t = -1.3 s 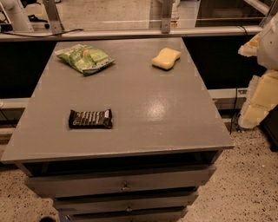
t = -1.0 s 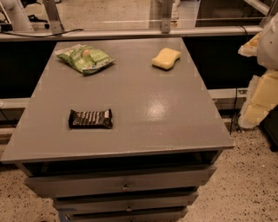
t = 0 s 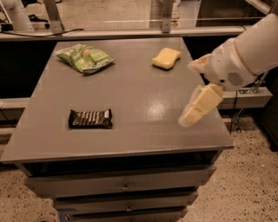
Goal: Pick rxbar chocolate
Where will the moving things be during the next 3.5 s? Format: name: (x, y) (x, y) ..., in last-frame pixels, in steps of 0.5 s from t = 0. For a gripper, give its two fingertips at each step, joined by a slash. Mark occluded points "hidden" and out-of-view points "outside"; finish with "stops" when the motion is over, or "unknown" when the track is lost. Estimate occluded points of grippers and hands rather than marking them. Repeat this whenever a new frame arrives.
black rxbar chocolate bar: (90, 119) (90, 119) (90, 119) (90, 119) (90, 119) (90, 119) (88, 120) (96, 114)
robot gripper: (188, 66)/(182, 123) (157, 72)/(147, 125) (131, 78)/(116, 130) (113, 83)/(95, 136) (107, 88)/(88, 140) (101, 95)/(83, 141) (93, 107)/(84, 129) (98, 103)/(91, 119)

